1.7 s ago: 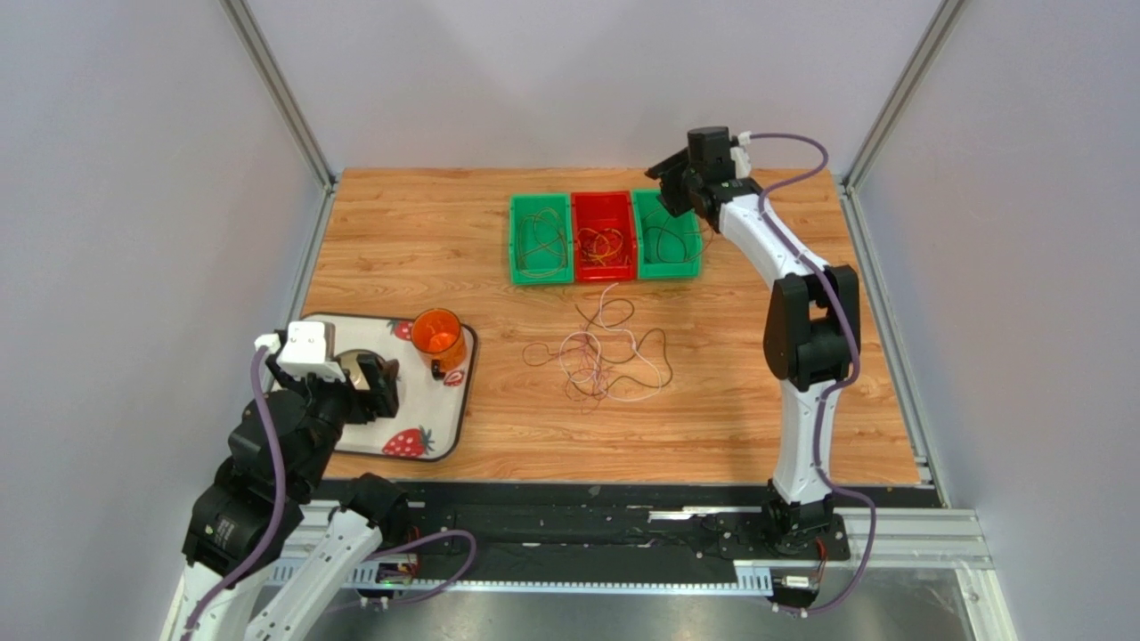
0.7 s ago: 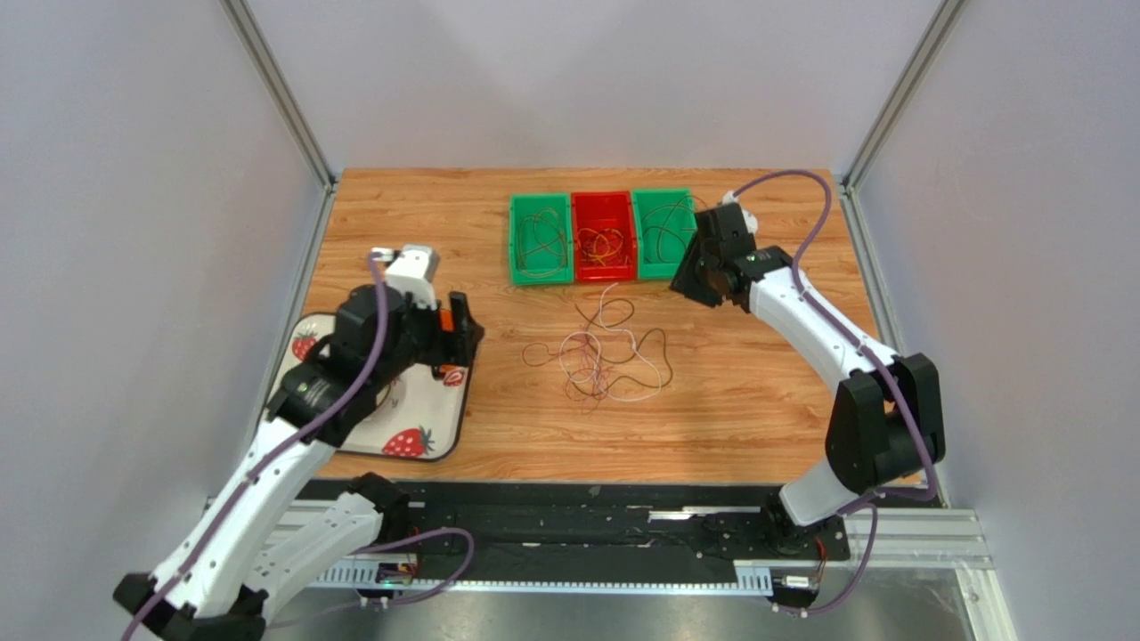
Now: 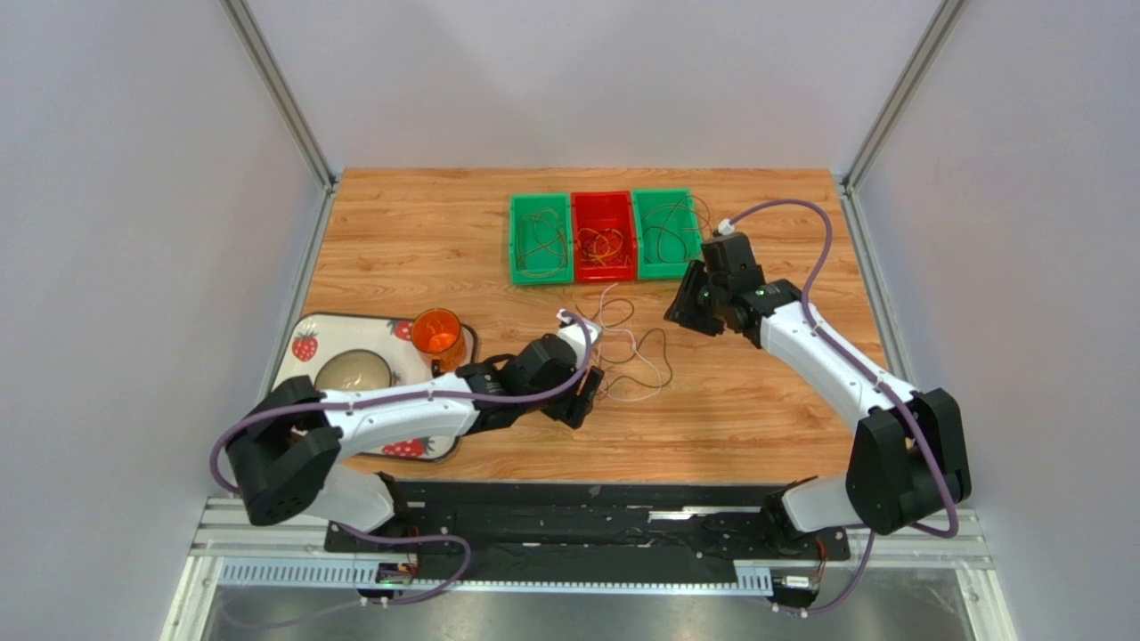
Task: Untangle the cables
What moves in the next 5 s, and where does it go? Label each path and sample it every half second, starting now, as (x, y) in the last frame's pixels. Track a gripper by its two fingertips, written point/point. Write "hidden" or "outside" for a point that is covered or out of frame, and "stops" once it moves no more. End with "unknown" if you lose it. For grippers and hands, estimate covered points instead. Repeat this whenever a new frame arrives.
thin pink cable: (590, 363) (590, 363) (591, 356) (591, 351) (591, 351) (591, 351) (589, 337) (540, 235) (513, 223) (193, 240) (453, 180)
thin dark red cable: (584, 353) (584, 353) (588, 347) (591, 345) (591, 345) (592, 345) (597, 332) (615, 240) (673, 198) (799, 189) (749, 211)
white cable: (618, 349) (618, 347) (618, 340) (616, 338) (616, 338) (616, 338) (618, 331) (627, 326) (618, 335) stops
black cable: (618, 356) (618, 356) (620, 354) (620, 353) (620, 353) (620, 352) (623, 344) (598, 383) stops
robot's left gripper: (563, 389)/(591, 407) (593, 371)/(593, 371) (588, 346)/(588, 346) (582, 342)/(582, 342) (593, 363)/(593, 363) (595, 363)/(595, 363) (577, 345)/(577, 345) (488, 254)/(488, 254) (394, 240)/(394, 240) (334, 229)/(334, 229) (431, 175)/(431, 175)
robot's right gripper: (667, 317)/(680, 322) (658, 319)/(669, 323) (616, 335)/(628, 339) (603, 344)/(615, 345) (601, 359)/(617, 359) (604, 359)/(612, 358) (613, 326)/(613, 326) (682, 214)/(682, 214) (757, 196)/(757, 196) (810, 180)/(810, 180) (791, 174)/(791, 174)

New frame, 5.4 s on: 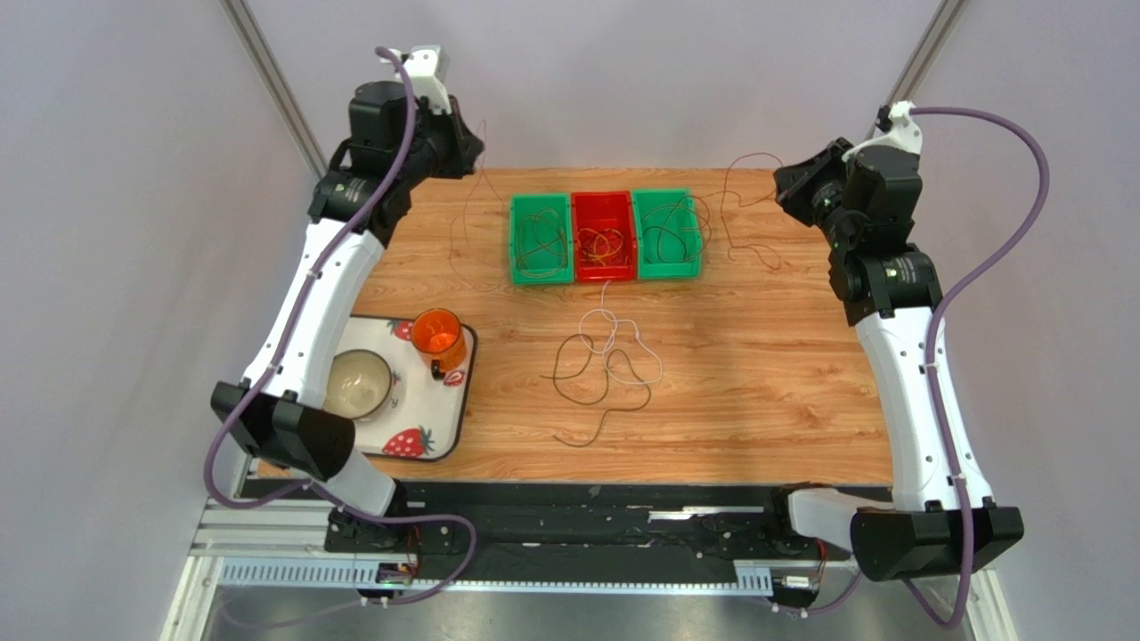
thin pink cable: (474, 221) (529, 207) (538, 222) (543, 237) stops
thin dark red cable: (746, 207) (727, 207) (721, 212) (720, 215) (714, 214) (691, 211) (673, 210) (671, 212) (672, 218) (673, 227) (672, 233)
robot's left gripper: (482, 145)/(482, 145) (509, 145)/(509, 145) (532, 182)/(532, 182) (534, 199)/(534, 199) (521, 224)/(542, 226) (497, 215)/(539, 219) (421, 282)/(473, 289) (406, 317)/(457, 324) stops
robot's right gripper: (780, 172)/(780, 172) (768, 174)/(768, 174) (760, 176)/(760, 176) (755, 176)/(755, 176) (748, 177)/(748, 177) (723, 174)/(723, 174) (692, 148)/(692, 148) (692, 179)/(692, 179) (717, 176)/(717, 176) (689, 193)/(689, 193) (671, 195)/(695, 197)

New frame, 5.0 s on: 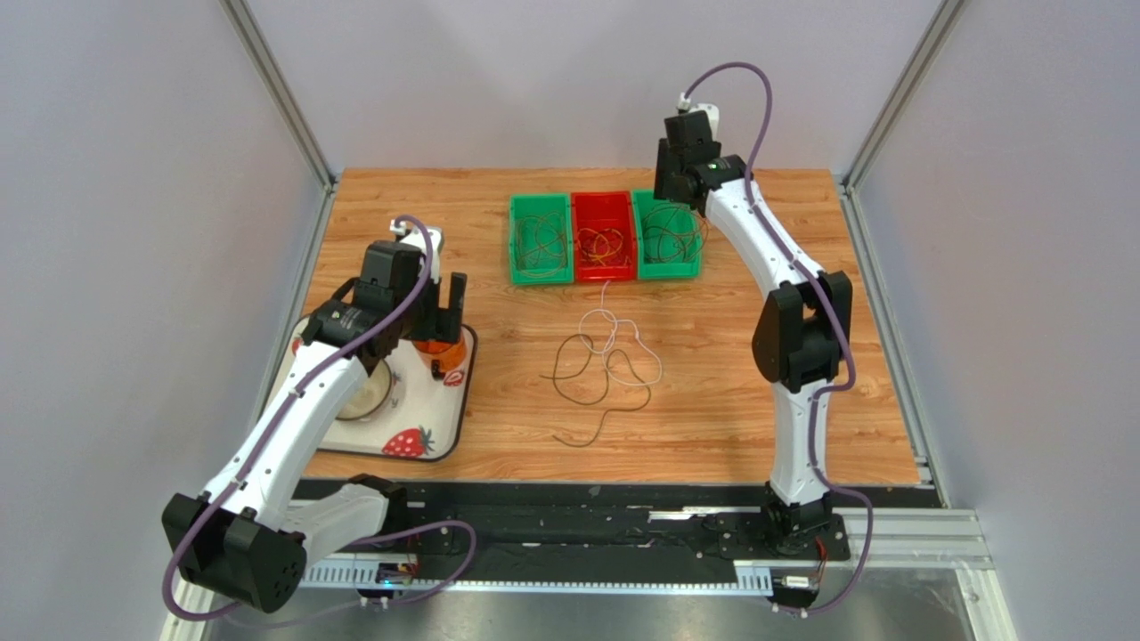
white cable: (618, 335) (618, 335) (618, 335) (618, 335) (616, 335) (624, 279) (670, 258) (691, 252) stops
robot's left gripper: (406, 317)/(456, 324) (434, 295)/(482, 294) (425, 185)/(426, 205) (416, 168)/(404, 190) (415, 167)/(408, 191) (503, 244)/(536, 243) (573, 355)/(605, 374) (589, 357)/(612, 377) (618, 352)/(634, 367) (625, 353)/(644, 362) (621, 369)/(642, 375)
robot's right gripper: (670, 191)/(696, 193) (677, 185)/(707, 190) (641, 291)/(662, 295) (625, 319)/(645, 321) (627, 326)/(627, 326) (635, 215)/(635, 215) (686, 211)/(686, 211) (714, 211)/(714, 211) (709, 212)/(709, 212) stops

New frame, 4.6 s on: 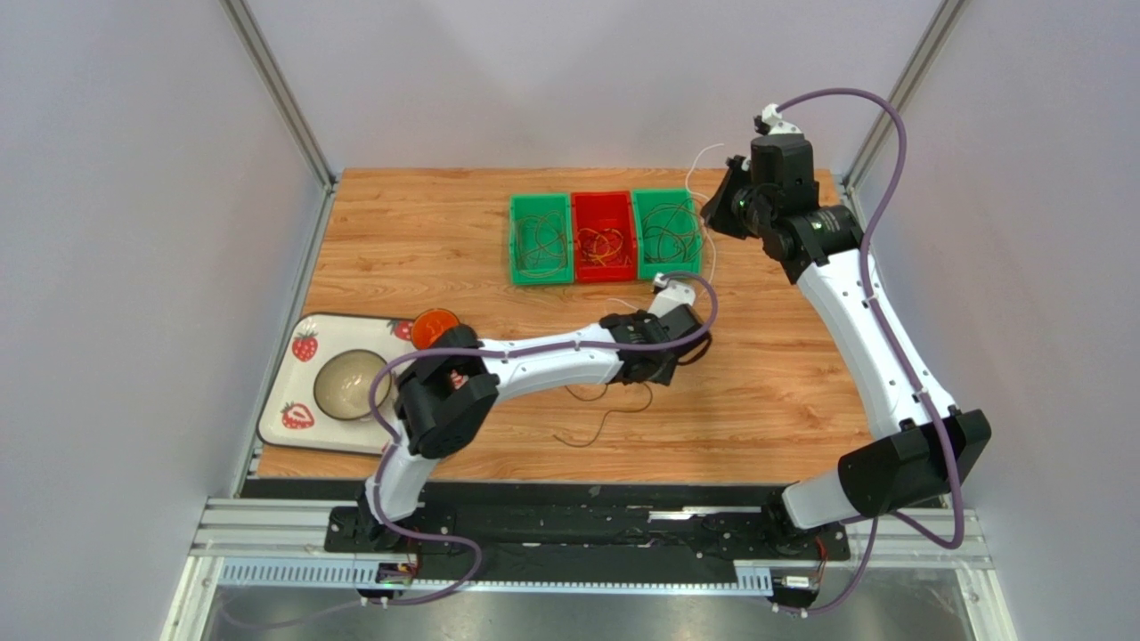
white cable: (693, 253) (686, 257) (687, 258) (691, 250) (670, 209) (745, 183) (850, 186) (869, 205) (798, 262) (770, 280) (767, 279)
black cable: (604, 385) (604, 385) (602, 385) (583, 386) (554, 362) (513, 379) (498, 395) (497, 353) (529, 266) (540, 225) (540, 223)
robot's left gripper: (640, 360)/(660, 367) (616, 364)/(637, 369) (626, 358)/(633, 359) (613, 372)/(613, 372) (529, 348)/(529, 348) (478, 407)/(478, 407) (457, 421)/(457, 421) (538, 307)/(538, 307) (559, 194)/(559, 194) (544, 131)/(544, 131) (545, 134)/(545, 134)
robot's right gripper: (706, 211)/(706, 211) (702, 213)/(702, 213) (701, 215)/(701, 215) (711, 208)/(711, 208) (731, 91)/(731, 91) (862, 27)/(862, 27) (970, 29)/(970, 29) (889, 122)/(889, 122) (817, 193)/(817, 193) (803, 192)/(803, 192) (799, 192)/(799, 192)

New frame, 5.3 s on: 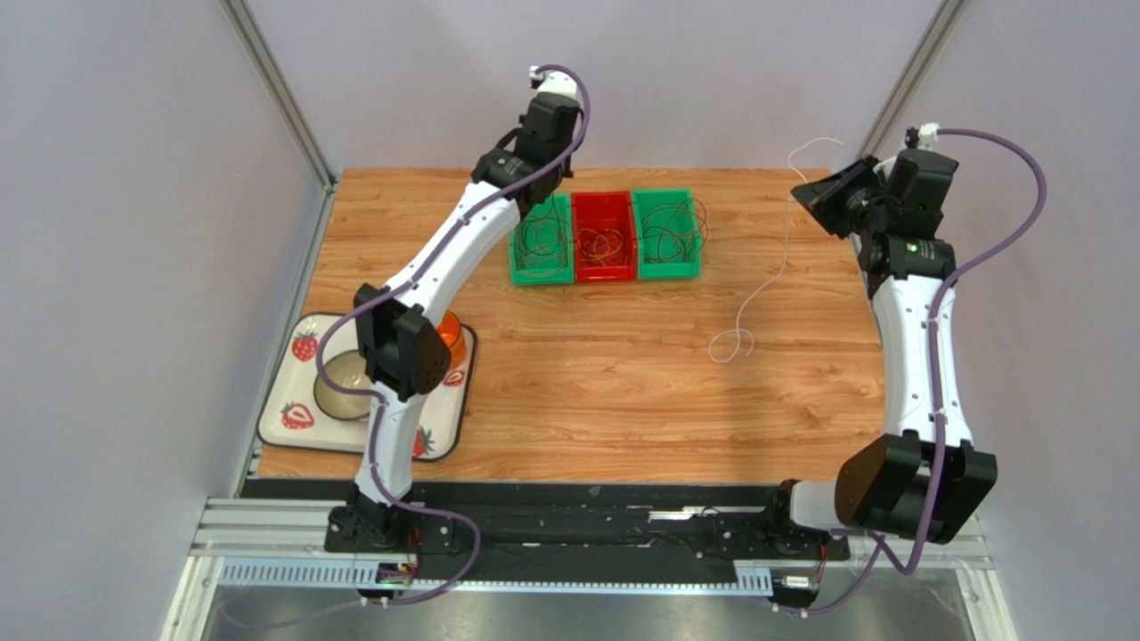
white cable: (766, 278) (765, 277) (760, 275) (734, 248) (679, 199) (680, 165) (680, 154) (677, 147) (671, 206) (658, 201) (663, 227)
robot's left gripper: (547, 155)/(547, 155) (538, 192)/(538, 192) (533, 216)/(556, 216) (520, 201)/(551, 199) (486, 184)/(530, 181) (437, 276)/(484, 276) (396, 324)/(444, 327) stops
robot's right gripper: (797, 190)/(797, 190) (795, 189)/(795, 189) (788, 188)/(788, 188) (757, 172)/(757, 172) (706, 100)/(706, 100) (697, 64)/(697, 64) (695, 66)/(695, 66) (698, 61)/(698, 61) (670, 181)/(670, 181) (629, 159)/(629, 159) (650, 214)/(650, 214)

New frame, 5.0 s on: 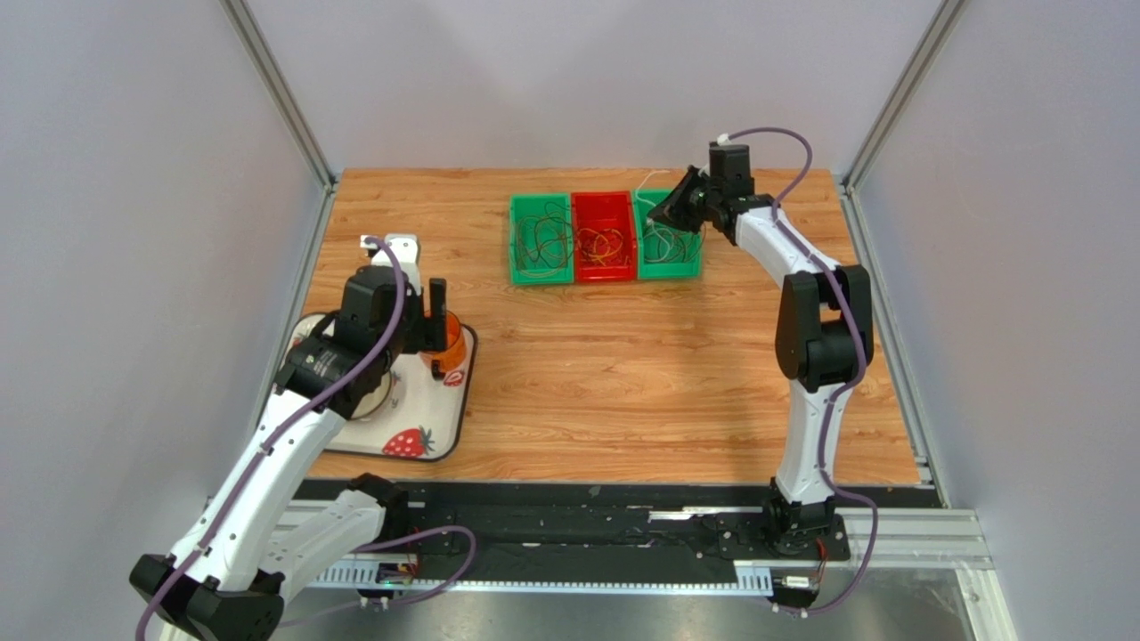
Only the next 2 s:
robot's right gripper: (650, 214)/(650, 214) (661, 238)/(661, 238) (652, 224)/(668, 228) (652, 228)/(669, 231) (608, 259)/(645, 256)

